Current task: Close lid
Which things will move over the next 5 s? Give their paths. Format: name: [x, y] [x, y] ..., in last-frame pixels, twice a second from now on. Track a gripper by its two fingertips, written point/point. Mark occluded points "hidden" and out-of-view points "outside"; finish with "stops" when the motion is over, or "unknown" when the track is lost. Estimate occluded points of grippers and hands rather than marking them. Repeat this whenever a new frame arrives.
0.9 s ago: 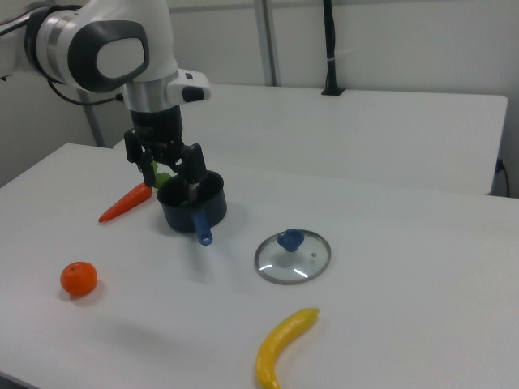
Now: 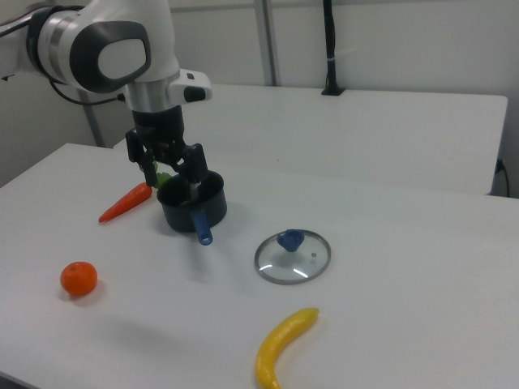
glass lid with blue knob: [293, 256] [293, 256] [293, 256] [293, 256] [293, 256] [292, 256] [292, 255] [293, 252] [297, 230] [274, 210] [248, 202]
gripper: [194, 196]/[156, 184] [212, 162]/[178, 147] [217, 158]/[186, 145] [272, 184]/[239, 172] [298, 227]/[268, 213] [301, 243]/[274, 229] [304, 248]/[280, 234] [303, 247]/[286, 236] [310, 223]/[293, 212] [288, 202]/[271, 191] [237, 182]/[220, 173]

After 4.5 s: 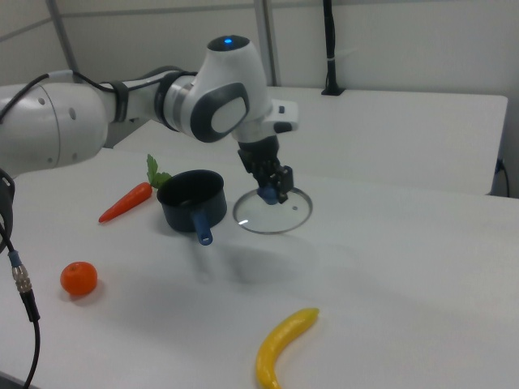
glass lid with blue knob: [272, 209] [246, 201] [220, 193] [194, 185] [191, 184] [190, 183] [189, 183] stops
gripper: [284, 201]/[267, 190] [235, 181]/[219, 172] [211, 172]/[195, 165] [203, 176]/[187, 169] [198, 174]/[182, 168] [198, 176]/[182, 170] [198, 174]/[182, 168] [196, 176]/[180, 170] [197, 179]/[177, 172] [202, 175]/[178, 165] [201, 174]/[175, 163]

